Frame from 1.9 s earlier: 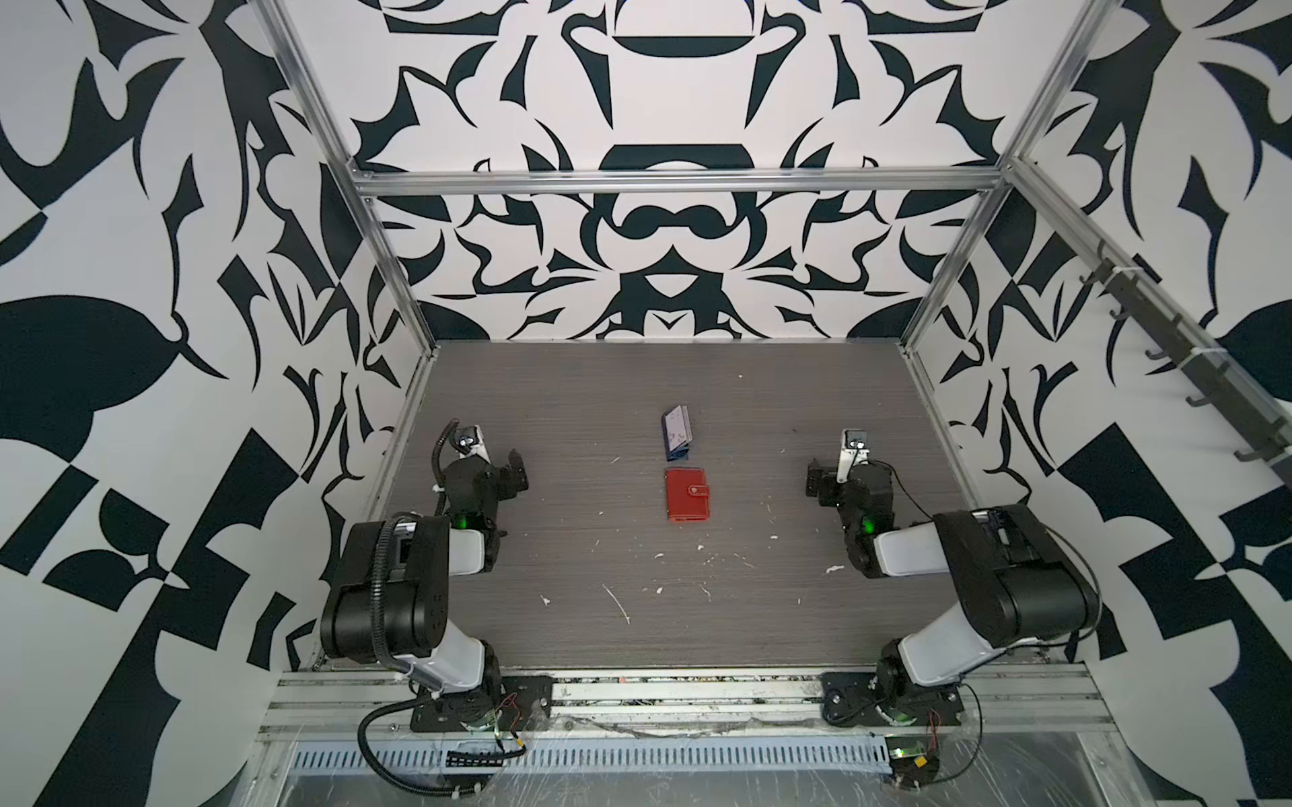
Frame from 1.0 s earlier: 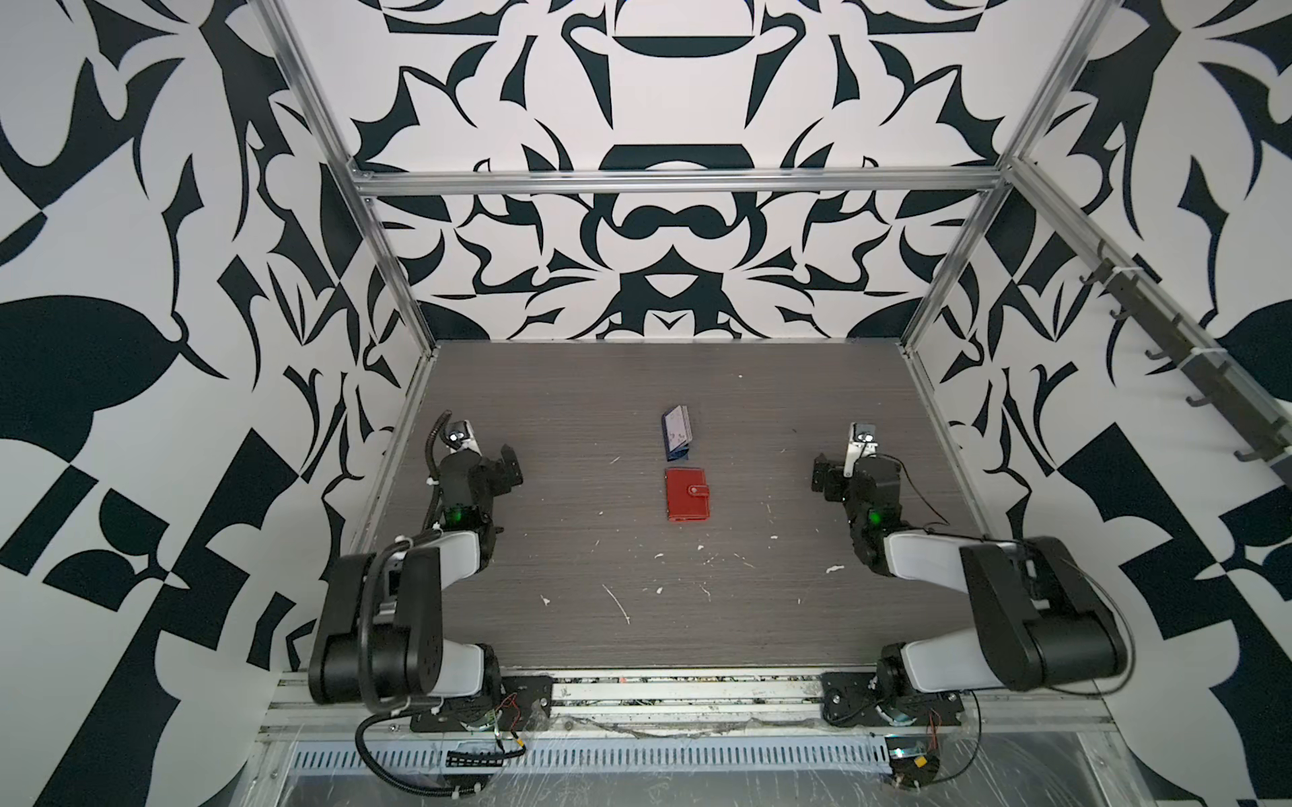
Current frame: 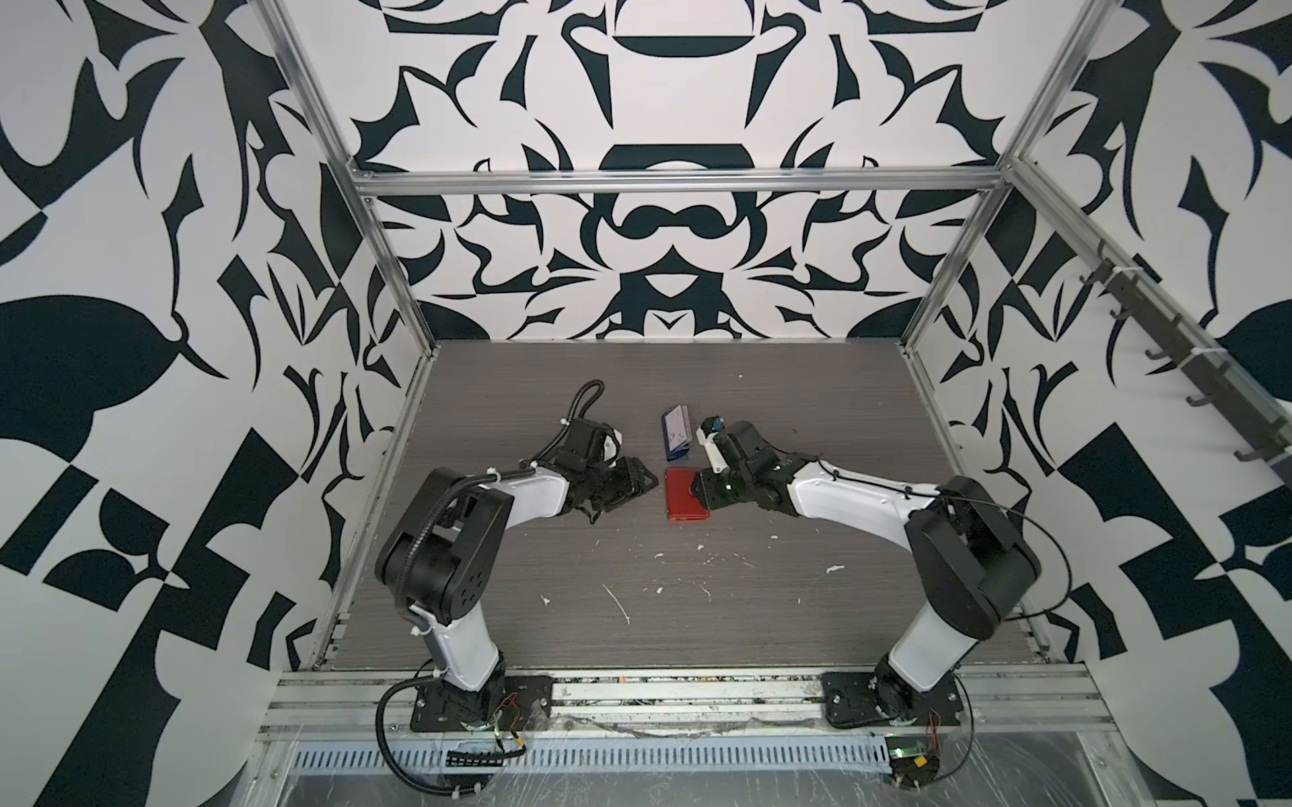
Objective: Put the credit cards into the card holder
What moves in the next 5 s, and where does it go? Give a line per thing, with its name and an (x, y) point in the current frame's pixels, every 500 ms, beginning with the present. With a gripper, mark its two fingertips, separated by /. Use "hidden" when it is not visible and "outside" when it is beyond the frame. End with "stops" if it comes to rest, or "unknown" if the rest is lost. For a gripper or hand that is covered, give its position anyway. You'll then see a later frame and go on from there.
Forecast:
left gripper: (658, 482)/(642, 464) (672, 488)/(662, 474) (671, 491)/(663, 479) (670, 493)/(665, 483) (673, 492)/(667, 481) stops

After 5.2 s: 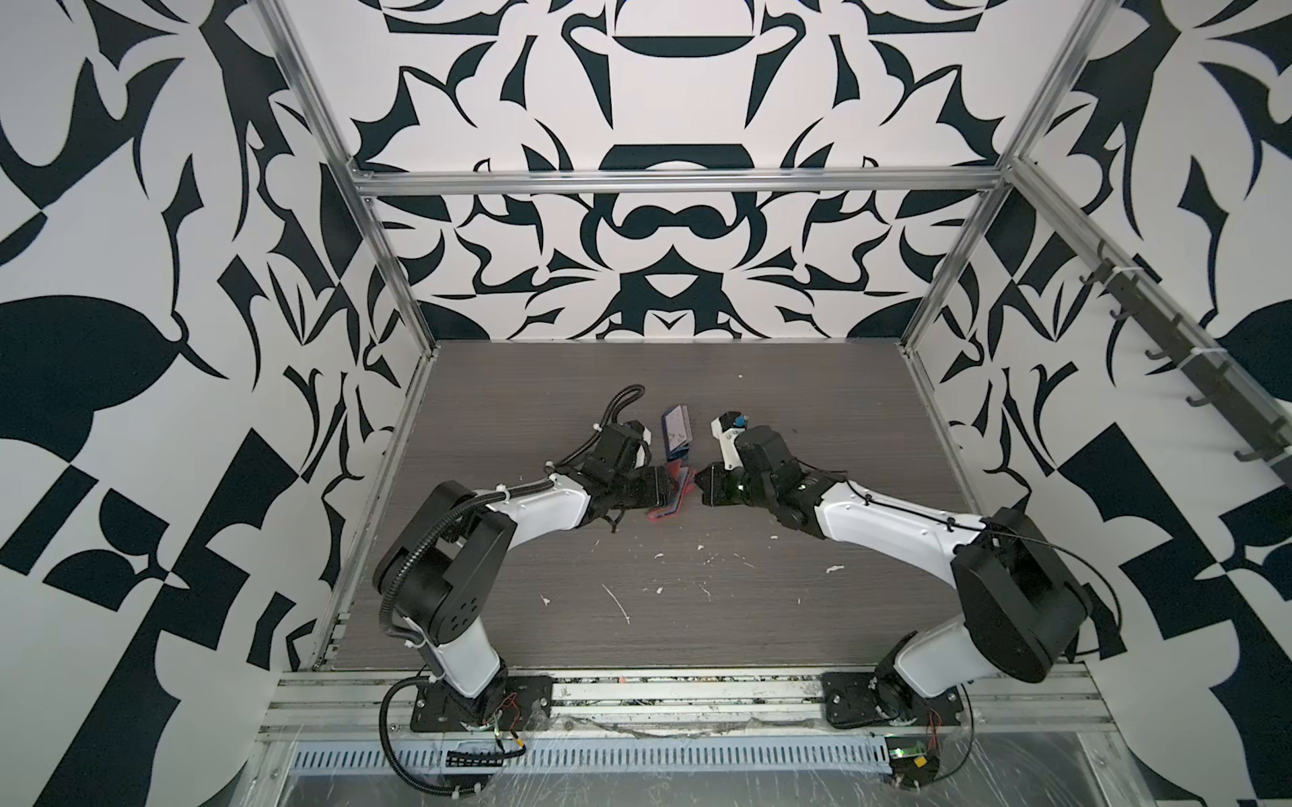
left gripper: (676, 492)/(674, 484) (655, 503)/(653, 493) (634, 514)/(632, 502) (632, 516)/(630, 504) (644, 494)/(642, 482) (669, 501)/(665, 491) stops

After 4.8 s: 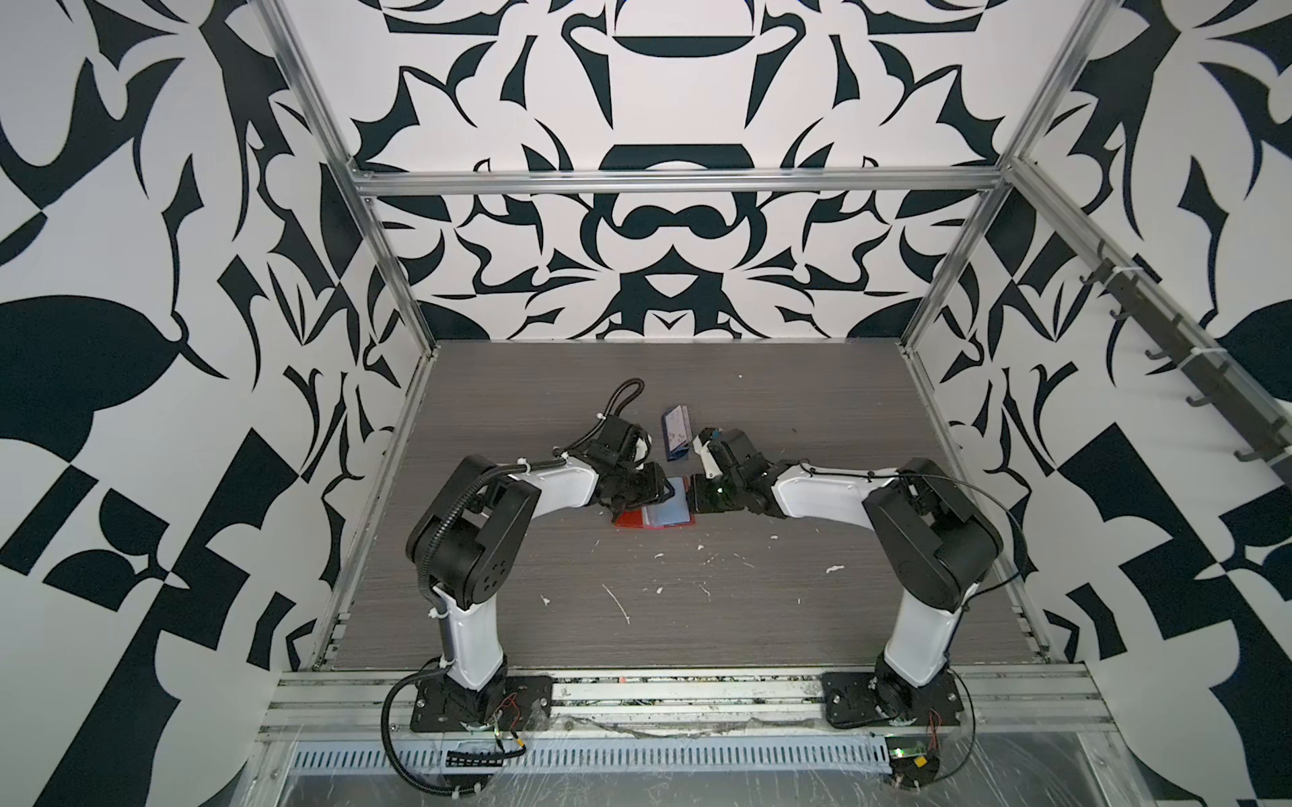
left gripper: (674, 494)/(670, 486) (669, 500)/(665, 492) (666, 493)/(662, 485) (664, 498)/(660, 490) (657, 487)/(651, 475) (647, 503)/(644, 493) (644, 512)/(642, 502) (658, 451)/(655, 440) (665, 428)/(661, 417) stops
right gripper: (690, 500)/(690, 490) (694, 502)/(694, 492) (700, 493)/(700, 483) (682, 509)/(684, 499) (658, 505)/(662, 497) (647, 514)/(651, 506) (665, 496)/(667, 486) (677, 442)/(679, 431) (677, 423)/(680, 412) stops

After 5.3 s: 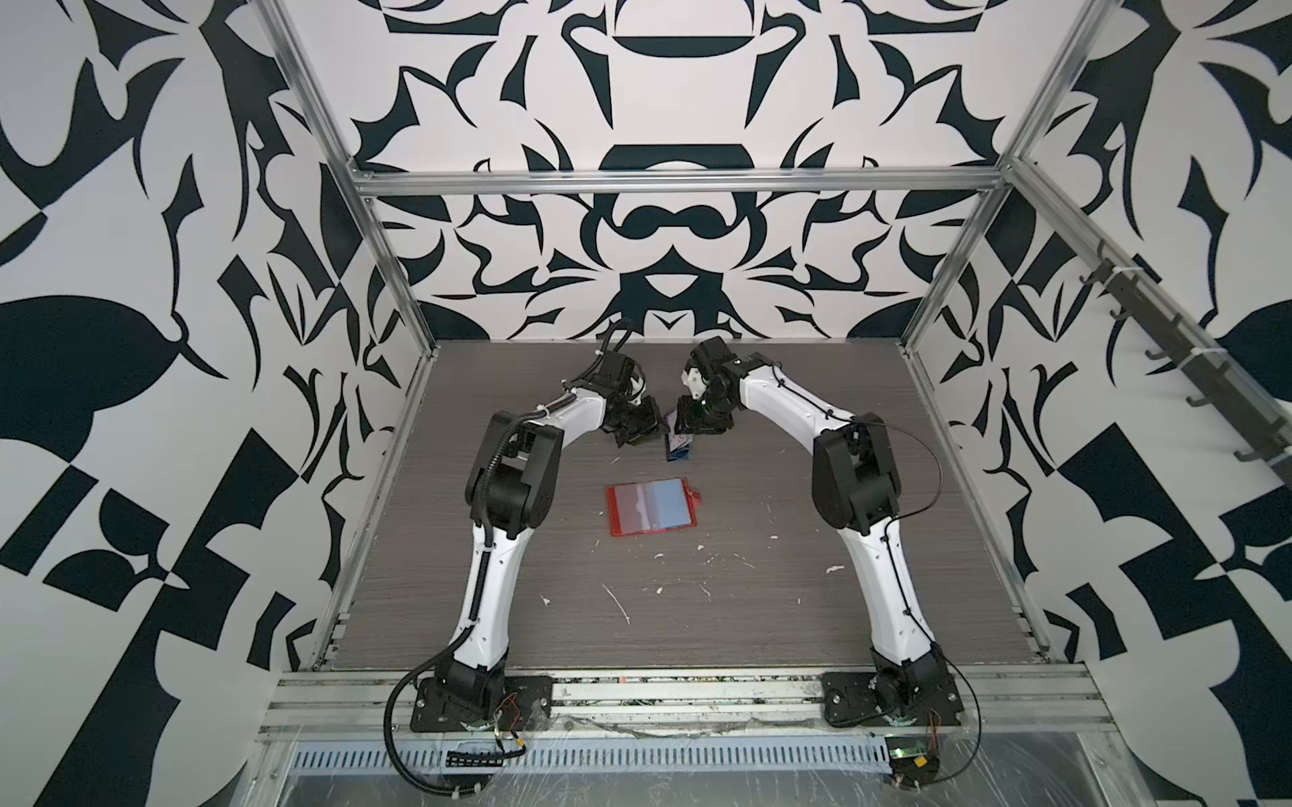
pale pink credit card: (678, 426) (680, 426) (682, 427) (682, 428) (682, 428) (682, 428) (684, 428) (684, 426) (684, 424) (683, 436) (681, 456)
left gripper: (664, 430)/(662, 420) (664, 431)/(662, 421) (666, 433)/(664, 422) (666, 434)/(664, 422) (667, 434)/(665, 422) (668, 434)/(666, 422) (668, 434)/(666, 422) (668, 434)/(666, 422) (668, 434)/(666, 422) (660, 445)/(658, 434) (647, 465)/(644, 454)
right gripper: (674, 430)/(678, 420) (672, 430)/(676, 420) (675, 428)/(676, 418) (678, 426)/(678, 416) (680, 424)/(678, 414) (680, 424)/(678, 414) (680, 424)/(678, 414) (680, 422)/(678, 412) (679, 420)/(677, 410) (680, 433)/(678, 423) (682, 454)/(682, 446)

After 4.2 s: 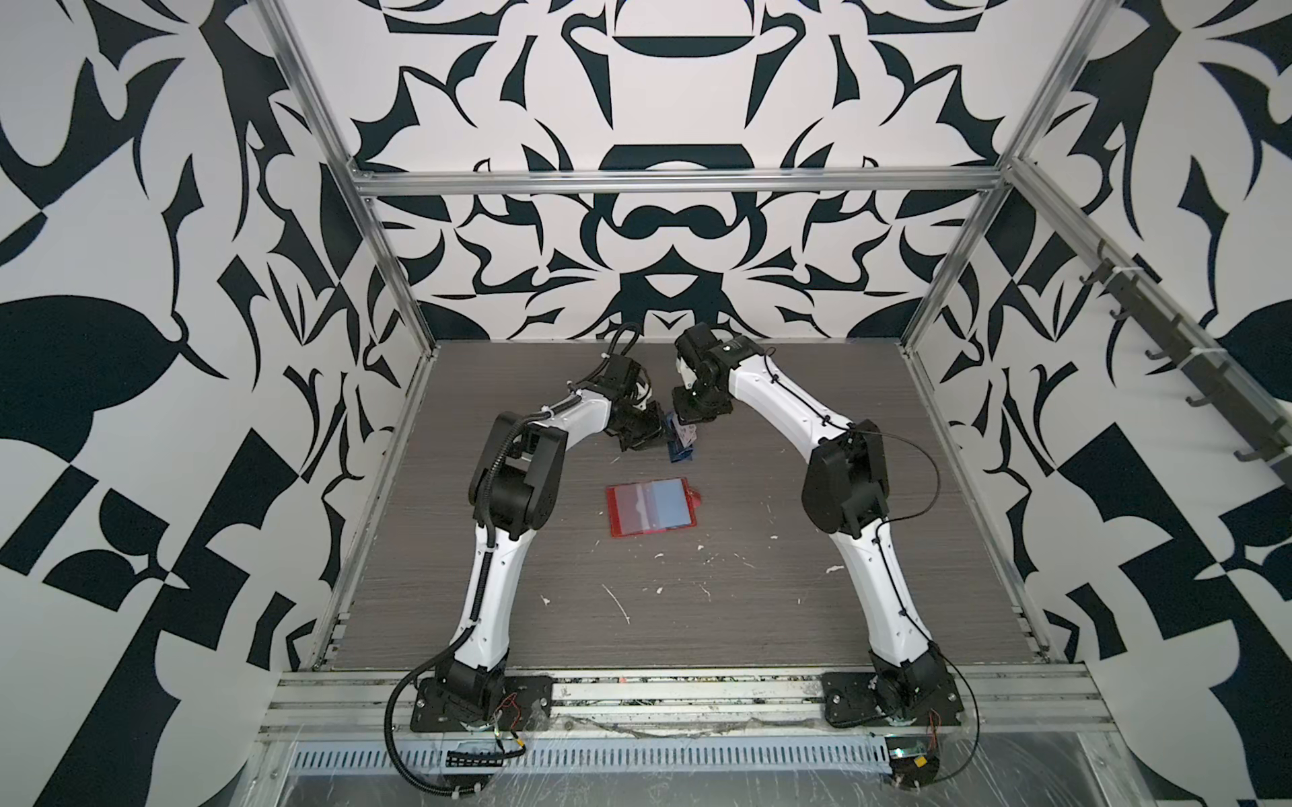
pale pink credit card: (684, 424) (682, 444) (680, 464) (678, 484) (674, 489) (669, 494) (666, 496) (665, 496) (662, 497) (657, 499) (652, 500)
left gripper: (668, 434)/(666, 422) (655, 453)/(652, 442) (641, 473)/(638, 462) (628, 492)/(624, 482) (623, 498)/(620, 488) (619, 505)/(616, 495) stops
right gripper: (678, 420)/(676, 410) (680, 441)/(680, 432) (682, 463)/(683, 455) (684, 484)/(686, 478) (680, 489)/(682, 483) (675, 494)/(677, 487) (672, 496)/(674, 490) (670, 496)/(673, 490) (667, 497)/(671, 491) stops

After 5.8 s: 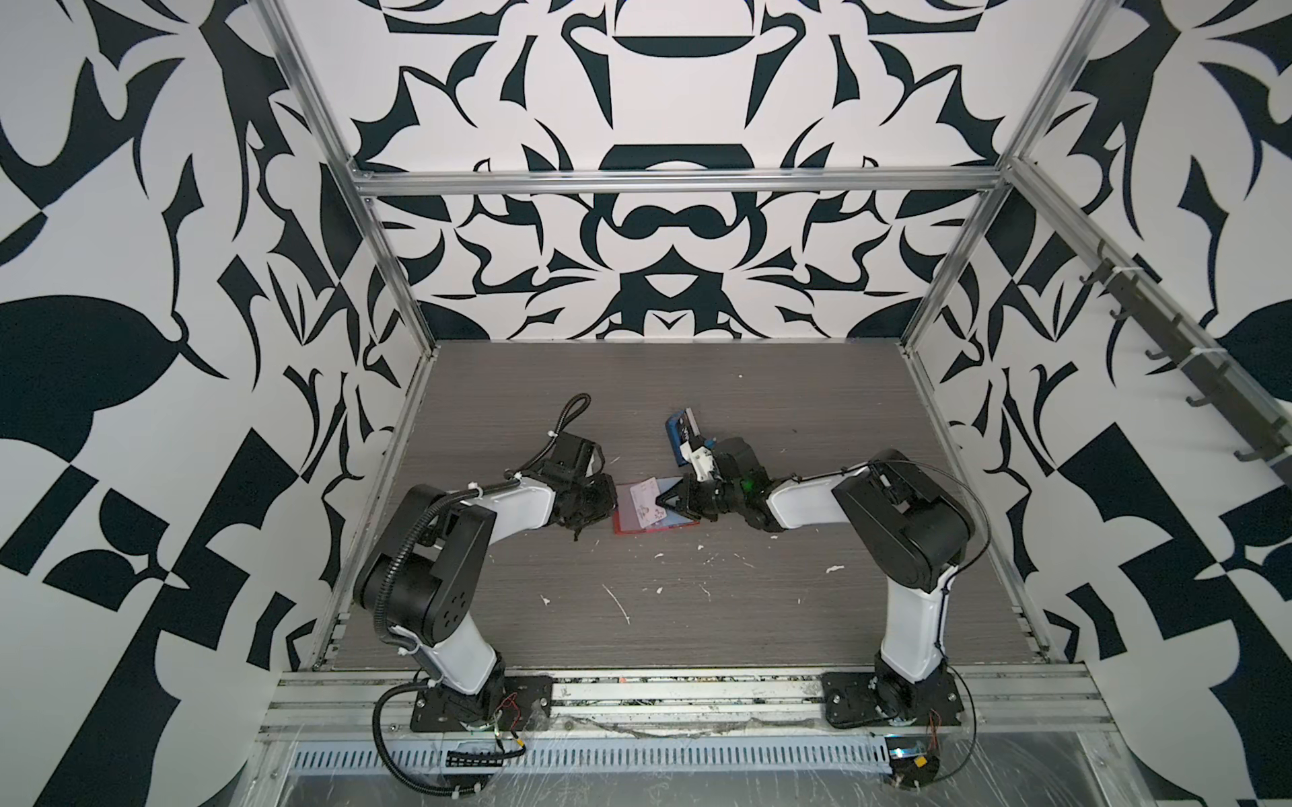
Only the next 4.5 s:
left gripper: (618, 508)/(616, 498) (618, 508)/(616, 498) (620, 508)/(618, 498) (620, 508)/(618, 498) (620, 508)/(618, 498) (620, 508)/(618, 498) (623, 503)/(621, 493) (642, 493)/(637, 481) (661, 502)/(657, 492) (665, 502)/(661, 492)
right gripper: (656, 502)/(658, 496) (653, 509)/(655, 501) (658, 510)/(659, 501) (663, 509)/(659, 499) (658, 514)/(654, 504) (652, 518)/(648, 508) (664, 521)/(661, 510) (680, 521)/(678, 511) stops

